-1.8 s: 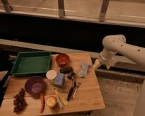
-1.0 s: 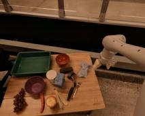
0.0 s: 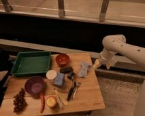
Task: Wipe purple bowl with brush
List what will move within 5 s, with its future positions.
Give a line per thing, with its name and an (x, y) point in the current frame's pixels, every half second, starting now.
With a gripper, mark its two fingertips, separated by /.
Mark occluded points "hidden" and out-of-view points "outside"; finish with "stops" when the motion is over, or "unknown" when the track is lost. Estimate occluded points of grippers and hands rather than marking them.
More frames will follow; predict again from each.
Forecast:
dish brush with black handle: (72, 86) (72, 86) (72, 86) (72, 86) (72, 86) (72, 86) (72, 86) (72, 86) (72, 86) (72, 86) (74, 83)
robot's right gripper: (95, 68)/(109, 68) (95, 68)/(109, 68) (92, 68)/(105, 67) (81, 72)/(93, 70) (78, 76)/(89, 72) (75, 78)/(86, 73) (72, 81)/(83, 77) (70, 82)/(81, 77) (69, 82)/(79, 77) (70, 83)/(80, 79) (74, 81)/(77, 80)

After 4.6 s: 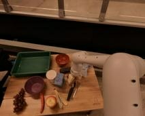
dish brush with black handle: (72, 86) (74, 82) (77, 78) (79, 71) (73, 70) (62, 72) (58, 74) (57, 75) (47, 77) (41, 80) (37, 83)
robot's right gripper: (70, 83)/(79, 79) (75, 81)/(77, 80) (79, 75)/(79, 75) (82, 66)/(83, 65) (74, 65)/(75, 64) (63, 68)/(64, 67) (59, 69)/(59, 69) (58, 69)/(59, 69) (47, 72)/(47, 71) (42, 75)/(42, 74) (35, 80)/(35, 79)

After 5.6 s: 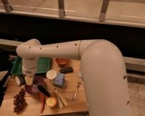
dish brush with black handle: (33, 86) (32, 87) (34, 86) (36, 85) (38, 84) (34, 84) (34, 87) (38, 85) (31, 86) (30, 86) (33, 84)
robot's right gripper: (32, 82)/(32, 81) (30, 85)/(30, 84) (30, 87)/(31, 86) (32, 86)/(33, 85) (37, 83)/(37, 82) (32, 82)/(32, 81) (32, 86)/(32, 85) (37, 83)/(37, 82) (28, 82)/(28, 82) (29, 87)/(29, 86) (34, 83)/(34, 83)

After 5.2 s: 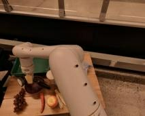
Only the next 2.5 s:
dish brush with black handle: (34, 83) (29, 85) (31, 84) (33, 81) (34, 83) (35, 85)
robot's right gripper: (32, 82)/(32, 81) (28, 84)/(28, 83) (32, 86)/(32, 85) (32, 81)/(32, 80) (26, 84)/(26, 84) (32, 86)/(33, 86)

